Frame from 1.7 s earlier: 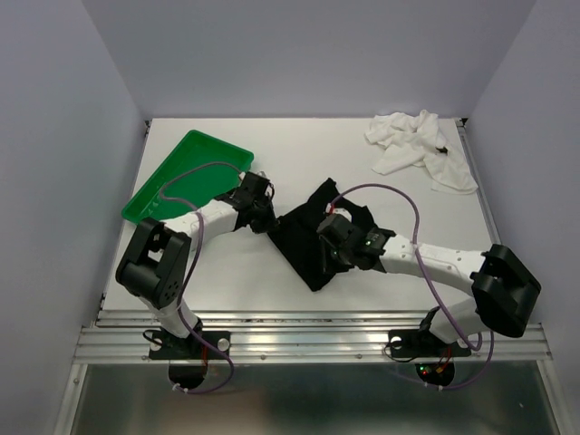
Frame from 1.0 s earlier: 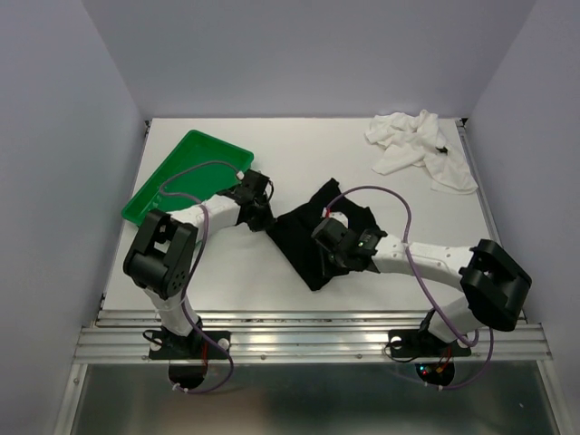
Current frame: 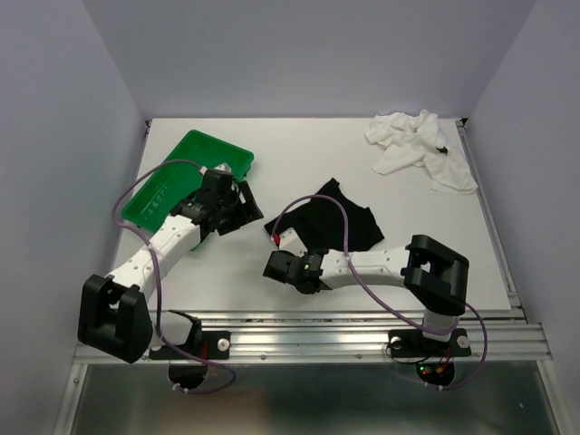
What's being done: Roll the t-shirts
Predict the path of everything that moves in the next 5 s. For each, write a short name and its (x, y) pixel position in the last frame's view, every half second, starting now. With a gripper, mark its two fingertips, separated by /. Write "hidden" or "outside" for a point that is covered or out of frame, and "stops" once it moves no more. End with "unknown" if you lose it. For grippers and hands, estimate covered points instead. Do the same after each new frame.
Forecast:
black t-shirt: (323, 234) (319, 237) (316, 240) (315, 240) (315, 241) (315, 241) (315, 241) (315, 240) (313, 241) (311, 244) (310, 246)
robot's left gripper: (240, 225)/(262, 215) (258, 244)/(279, 234) (263, 245)/(282, 234) (260, 251)/(280, 239) (267, 243)/(284, 232) (277, 234)/(278, 234) (273, 237)/(275, 236) (271, 238)/(273, 237) (263, 240)/(276, 233) (254, 228)/(271, 219) (258, 233)/(266, 229)
robot's right gripper: (310, 277)/(311, 276) (301, 278)/(301, 278) (296, 280)/(296, 280) (298, 277)/(298, 277) (298, 278)/(298, 278) (290, 279)/(313, 266) (285, 284)/(306, 267) (296, 279)/(304, 272) (298, 277)/(302, 274) (293, 279)/(298, 277) (290, 285)/(294, 284)

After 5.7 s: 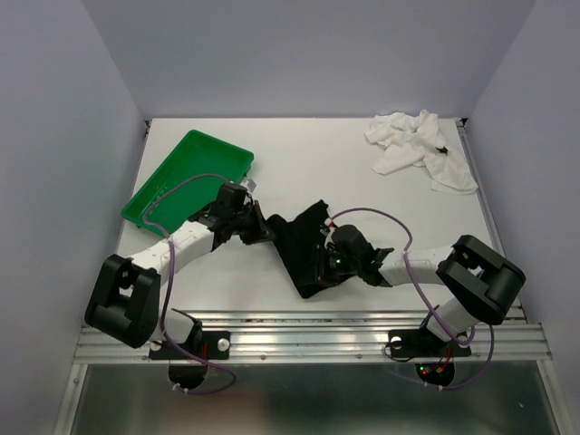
robot's left gripper: (276, 237)/(276, 237) (290, 231)/(290, 231) (292, 229)/(292, 229) (296, 228)/(296, 228) (298, 227)/(298, 227) (296, 221)/(296, 221) (292, 221)/(292, 221) (292, 219)/(292, 219) (270, 178)/(270, 178) (251, 213)/(257, 211) (254, 240)/(276, 231)
robot's right gripper: (297, 284)/(300, 285) (302, 282)/(305, 283) (308, 278)/(325, 283) (320, 259)/(333, 260) (322, 275)/(323, 275) (328, 264)/(328, 264) (319, 257)/(319, 257) (326, 257)/(326, 257) (312, 266)/(325, 261) (304, 283)/(321, 273) (315, 279)/(317, 278)

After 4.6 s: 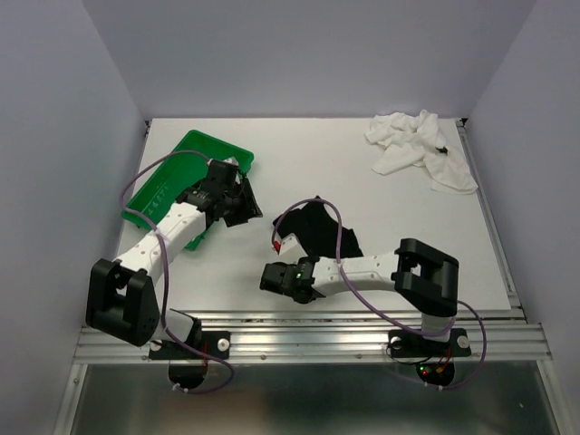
black t-shirt: (315, 244) (312, 246) (304, 247) stops
robot's left gripper: (248, 220)/(262, 214) (259, 243)/(281, 234) (267, 241)/(288, 232) (267, 242)/(288, 232) (282, 235)/(290, 230) (284, 233)/(286, 231) (282, 234)/(285, 232) (282, 234)/(285, 232) (277, 232)/(285, 227) (267, 225)/(288, 214) (272, 221)/(278, 218)
robot's right gripper: (310, 283)/(322, 275) (312, 280)/(314, 279) (308, 278)/(310, 277) (307, 278)/(309, 278) (307, 279)/(309, 278) (298, 271)/(322, 259) (296, 282)/(317, 266) (304, 279)/(314, 271) (307, 273)/(309, 271) stops

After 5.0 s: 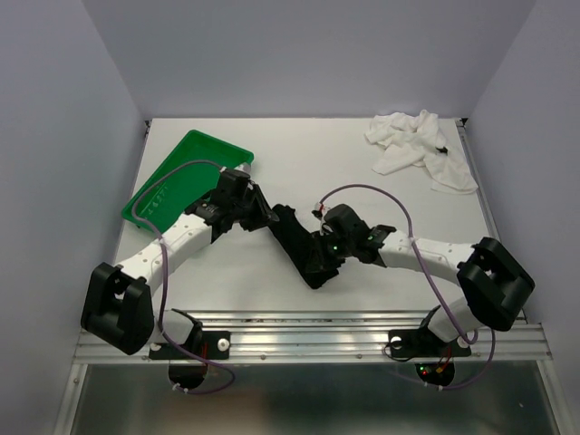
black t-shirt: (304, 247) (304, 247) (306, 245) (307, 243) (307, 243) (299, 255) (297, 258) stops
robot's left gripper: (272, 221)/(278, 218) (285, 225)/(285, 225) (294, 222)/(294, 222) (301, 220)/(301, 220) (300, 222)/(300, 222) (287, 234)/(287, 234) (273, 241)/(273, 241) (286, 248)/(286, 248) (282, 255)/(282, 255) (270, 244)/(270, 244) (265, 254)/(265, 254)
robot's right gripper: (305, 272)/(308, 271) (311, 269)/(312, 269) (316, 262)/(321, 264) (335, 250)/(353, 252) (321, 258)/(323, 258) (338, 280)/(338, 280) (339, 244)/(339, 244) (303, 249)/(303, 249) (299, 253)/(299, 253) (311, 250)/(311, 250) (315, 265)/(315, 265)

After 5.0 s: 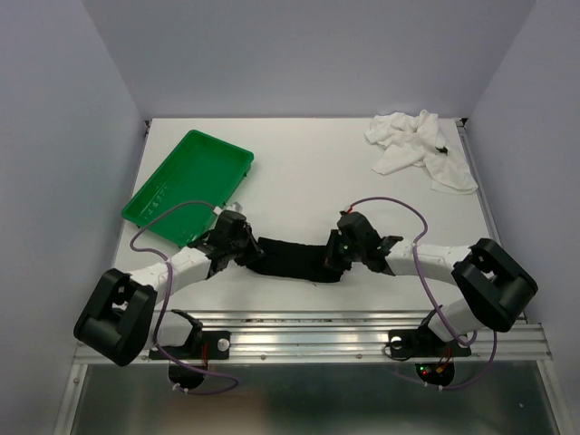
green plastic tray: (188, 189) (188, 189) (188, 189) (188, 189) (191, 190) (213, 191) (243, 193) stops
robot's left gripper: (265, 254)/(265, 254) (260, 236)/(260, 236) (213, 208)/(238, 198) (208, 205)/(234, 196) (228, 176)/(252, 169) (274, 187)/(292, 187) (283, 175)/(302, 179) (256, 201)/(277, 197) (248, 256)/(267, 245) (248, 270)/(271, 255) (254, 277)/(278, 265)
robot's right gripper: (315, 265)/(315, 265) (321, 257)/(324, 258) (320, 243)/(342, 248) (326, 250)/(350, 255) (330, 251)/(354, 258) (334, 252)/(358, 260) (334, 268)/(359, 276) (323, 268)/(340, 275) (334, 268)/(338, 269) stops

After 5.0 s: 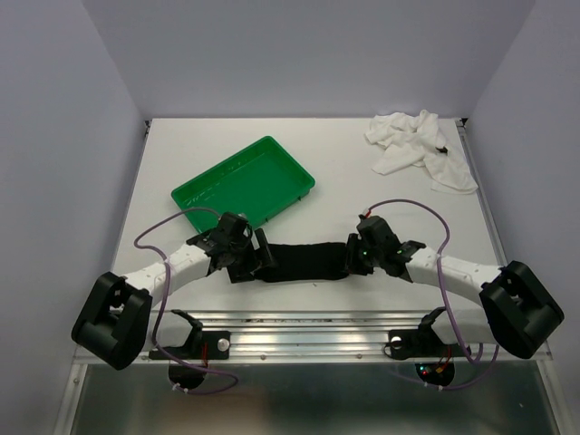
black t-shirt: (303, 261) (303, 261) (304, 262) (306, 263) (308, 259) (308, 258) (306, 235) (269, 192) (254, 192) (255, 199) (256, 205)
robot's left gripper: (254, 277)/(278, 265) (255, 271)/(277, 261) (258, 269)/(278, 259) (273, 267)/(278, 265) (273, 261)/(279, 259) (274, 259)/(280, 258) (271, 241)/(277, 238) (240, 204)/(247, 200) (222, 207)/(228, 203) (225, 220)/(230, 216) (226, 226)/(231, 223)
robot's right gripper: (336, 268)/(341, 269) (336, 268)/(340, 269) (336, 268)/(341, 269) (336, 269)/(340, 269) (337, 263)/(359, 269) (337, 265)/(340, 266) (334, 241)/(338, 242) (304, 183)/(308, 184) (276, 181)/(279, 181) (279, 192)/(282, 192) (280, 198)/(283, 197)

